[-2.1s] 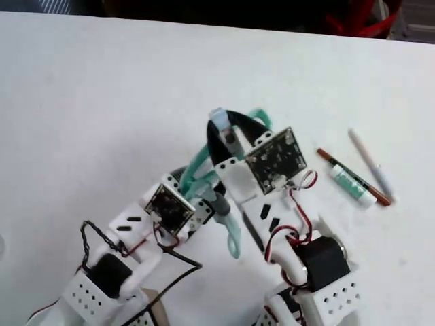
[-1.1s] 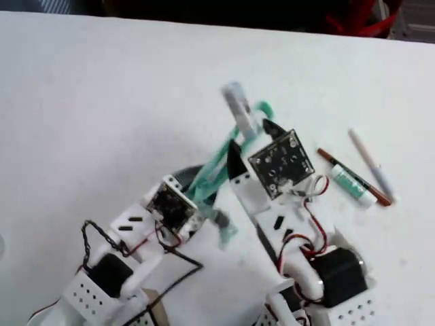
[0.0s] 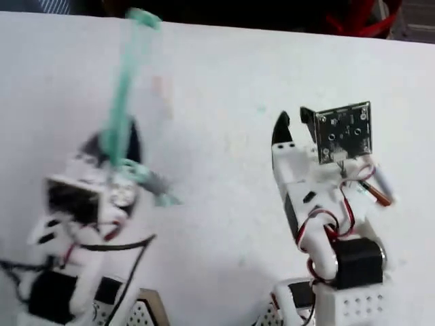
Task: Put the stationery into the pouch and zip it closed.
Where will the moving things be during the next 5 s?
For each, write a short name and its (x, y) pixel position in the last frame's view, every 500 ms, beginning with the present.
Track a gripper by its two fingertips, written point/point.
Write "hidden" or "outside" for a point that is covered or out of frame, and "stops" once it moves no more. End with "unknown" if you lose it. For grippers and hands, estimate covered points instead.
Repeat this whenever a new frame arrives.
translucent pouch with green zipper: (136, 94) (1, 136) (2, 154) (3, 172) (9, 176) (34, 123) (99, 111) (173, 110) (232, 110) (231, 115) (229, 118)
white and blue pen: (372, 166) (372, 166) (372, 166) (372, 166) (372, 166) (372, 166) (372, 166) (372, 166) (372, 165) (374, 163) (377, 121)
left gripper: (116, 122)/(132, 119) (0, 136)/(1, 137) (0, 154)/(3, 154) (0, 172)/(5, 171) (5, 179)/(13, 178) (31, 143)/(46, 143) (91, 132)/(106, 134) (160, 128)/(172, 132) (214, 126)/(224, 131) (211, 132)/(222, 137) (209, 136)/(220, 140)
right gripper: (284, 111)/(302, 107) (151, 122)/(170, 109) (142, 117)/(160, 105) (134, 112)/(151, 100) (128, 105)/(144, 95) (131, 96)/(149, 85) (204, 104)/(224, 97) (295, 116)/(316, 114) (368, 126)/(388, 128) (368, 128)/(383, 129) (370, 96)/(381, 96)

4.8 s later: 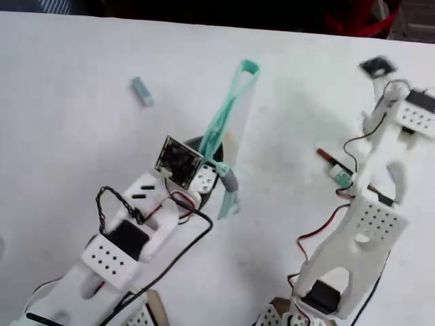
translucent pouch with green zipper: (230, 117) (229, 118) (229, 118) (229, 118) (229, 118) (229, 118) (225, 121) (222, 122) stops
white and blue pen: (374, 161) (366, 95) (334, 80) (288, 39) (257, 35) (253, 34) (247, 64) hidden hidden hidden hidden
left gripper: (209, 136)/(220, 140) (209, 137)/(220, 141) (209, 137)/(220, 141) (209, 137)/(220, 141) (209, 137)/(220, 141) (209, 137)/(220, 141) (199, 139)/(223, 145) (192, 141)/(226, 148) stops
right gripper: (367, 129)/(379, 130) (358, 76)/(370, 75) (325, 67)/(341, 65) (274, 29)/(297, 26) (246, 29)/(268, 29) (241, 26)/(262, 24) (239, 52)/(259, 51) (318, 47)/(351, 52) (350, 99)/(381, 106) (353, 165)/(376, 168) (341, 188)/(357, 176)

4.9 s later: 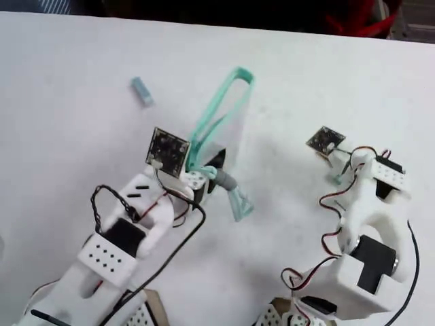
green and white glue stick: (349, 190) (351, 195) (353, 205) hidden hidden (236, 64) hidden hidden hidden hidden hidden
right gripper: (340, 186)/(357, 174) (345, 197)/(359, 185) (346, 206)/(356, 197) (309, 141)/(323, 132) (266, 106)/(285, 99) (224, 71)/(248, 66) (243, 68)/(274, 64) (262, 65)/(301, 62) (342, 112)/(370, 109) (330, 165)/(349, 153) (334, 170)/(346, 161)

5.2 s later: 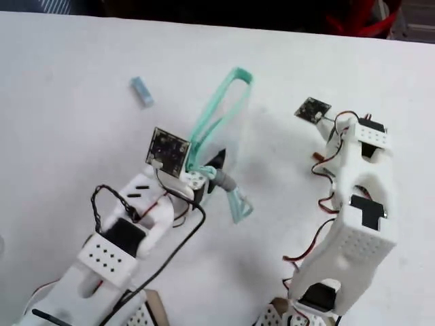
red and black marker pen: (352, 179) (335, 133) (318, 88) (294, 77) (270, 65) (245, 49) (236, 71) (227, 100) (219, 124) hidden hidden
right gripper: (335, 171)/(344, 163) (321, 121)/(332, 115) (307, 71)/(321, 68) (285, 57)/(300, 55) (264, 44)/(279, 42) (241, 26)/(259, 25) (229, 48)/(256, 46) (221, 63)/(255, 61) (220, 64)/(254, 57) (209, 106)/(239, 80) (198, 130)/(218, 98)

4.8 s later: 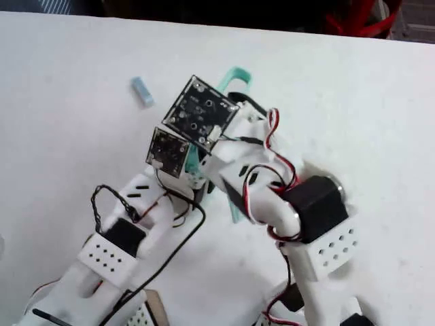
left gripper: (192, 141)/(226, 148) (189, 140)/(222, 147) (192, 141)/(226, 149) (192, 141)/(226, 150) (192, 141)/(226, 149) (192, 141)/(226, 148) (189, 140)/(224, 148) (186, 138)/(223, 147) (39, 105)/(82, 99) (95, 68)/(128, 65) (126, 87)/(154, 81)
right gripper: (203, 130)/(227, 94) (190, 130)/(204, 103) (216, 92)/(231, 87) (222, 94)/(235, 92) (230, 78)/(242, 77) (238, 62)/(249, 62) (242, 68)/(253, 67) (246, 73)/(257, 72) (256, 73)/(266, 72) (261, 76)/(272, 75) (261, 76)/(272, 75)

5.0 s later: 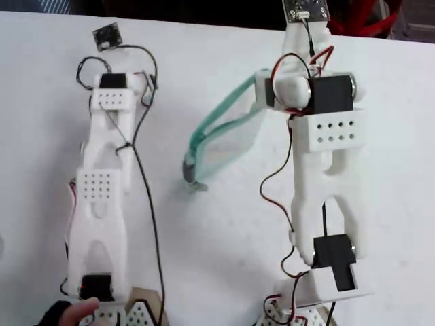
light blue eraser: hidden hidden hidden hidden (138, 120) (235, 105) (237, 111) (239, 118) (241, 122) stops
left gripper: (126, 87)/(154, 81) (133, 91)/(147, 88) (132, 99)/(147, 100) (128, 107)/(150, 113) (125, 115)/(152, 127) (227, 98)/(247, 105) (212, 104)/(237, 112) (197, 110)/(226, 119) (190, 124)/(222, 134) (196, 148)/(226, 160) (201, 172)/(230, 186)
right gripper: (261, 76)/(272, 75) (263, 81)/(274, 80) (261, 83)/(272, 81) (258, 83)/(269, 82) (256, 84)/(266, 82) (256, 84)/(266, 82) (256, 82)/(267, 80) (257, 79)/(268, 77) stops

